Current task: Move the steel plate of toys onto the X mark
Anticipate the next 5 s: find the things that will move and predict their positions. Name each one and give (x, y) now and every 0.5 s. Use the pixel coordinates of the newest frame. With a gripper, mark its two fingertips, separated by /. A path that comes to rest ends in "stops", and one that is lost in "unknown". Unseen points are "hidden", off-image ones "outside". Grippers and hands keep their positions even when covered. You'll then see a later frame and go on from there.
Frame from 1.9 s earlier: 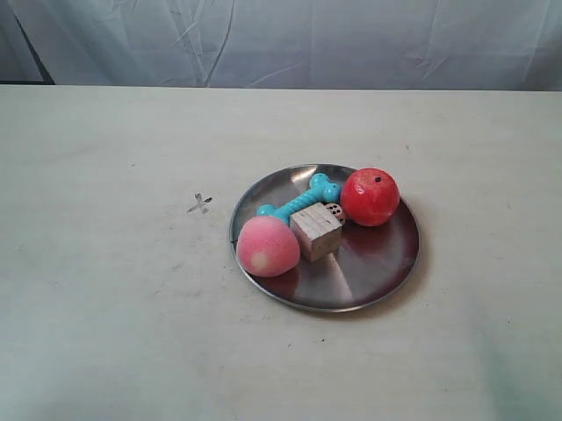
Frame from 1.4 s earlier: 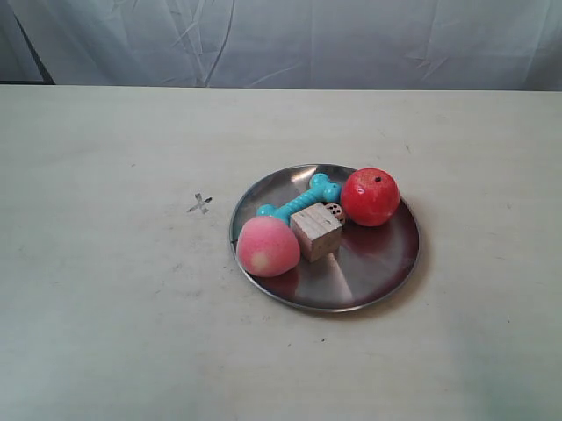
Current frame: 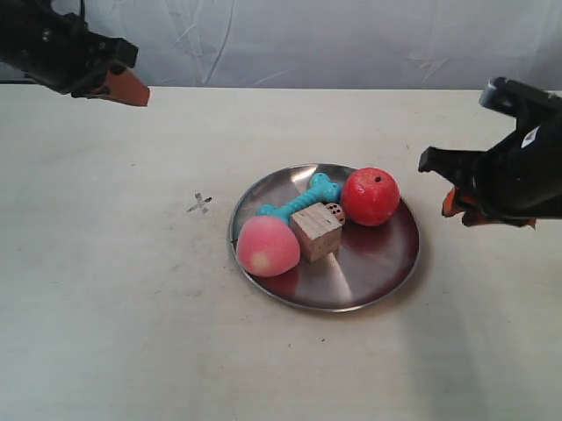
round steel plate of toys: (325, 238) (325, 238) (325, 238) (326, 237) (329, 237) (330, 237) (327, 234) (324, 234) (320, 235) (311, 235) (300, 234)
robot's left gripper: (145, 97)/(145, 97) (200, 145)/(221, 146) (235, 178)/(257, 185) (243, 197)/(265, 205) (251, 201)/(273, 211) (251, 203)/(274, 211) (250, 203)/(256, 205) (250, 204)/(257, 207) (251, 201)/(258, 205) (237, 194)/(244, 199) (230, 191)/(237, 196)
robot's right gripper: (442, 211)/(468, 220) (394, 266)/(445, 293) (388, 260)/(436, 291) (388, 257)/(434, 291) (391, 257)/(435, 290) (380, 251)/(422, 282) (396, 263)/(403, 270) (396, 264)/(403, 271) (393, 269)/(400, 275) (374, 273)/(380, 279) (367, 273)/(373, 278)

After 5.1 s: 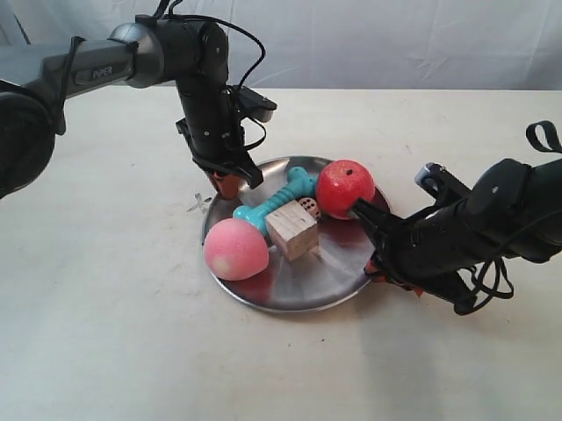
round steel plate of toys: (298, 234) (295, 230) (288, 225) (271, 207) (234, 205) (211, 212) (207, 218) stops
robot's left gripper: (229, 191)/(235, 196) (222, 181)/(228, 186) (218, 181)/(223, 186) (197, 170)/(202, 175) (158, 173)/(163, 177) (131, 178)/(137, 182) (131, 189)/(137, 193) (129, 189)/(151, 202) (111, 185)/(138, 200) (110, 185)/(138, 200) (99, 148)/(101, 148)
robot's right gripper: (367, 269)/(372, 274) (366, 266)/(371, 270) (365, 268)/(370, 272) (343, 238)/(346, 240) (310, 225)/(313, 227) (283, 228)/(286, 230) (282, 234)/(289, 238) (268, 222)/(299, 239) (275, 221)/(309, 233) (317, 206)/(352, 215) (384, 163)/(384, 163)

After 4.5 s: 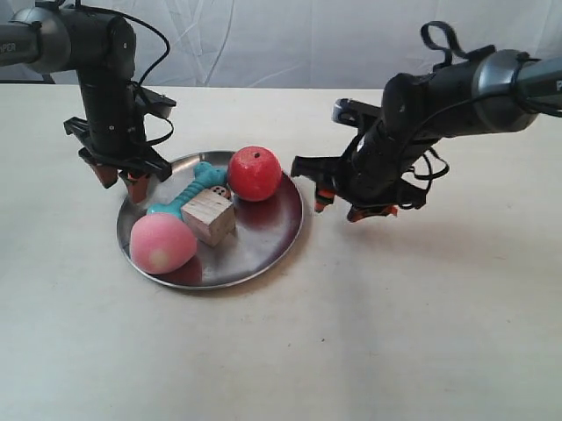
robot's left gripper: (110, 185)/(138, 200) (99, 148)/(101, 148) (114, 125)/(115, 126) (34, 110)/(34, 110) outside outside outside outside stops
robot's right gripper: (317, 206)/(352, 215) (384, 163)/(384, 163) (420, 171)/(420, 171) (463, 159)/(463, 159) (463, 159)/(464, 159) (463, 159)/(464, 159) (463, 154)/(463, 154) (462, 151)/(462, 151) (462, 150)/(462, 150) outside outside

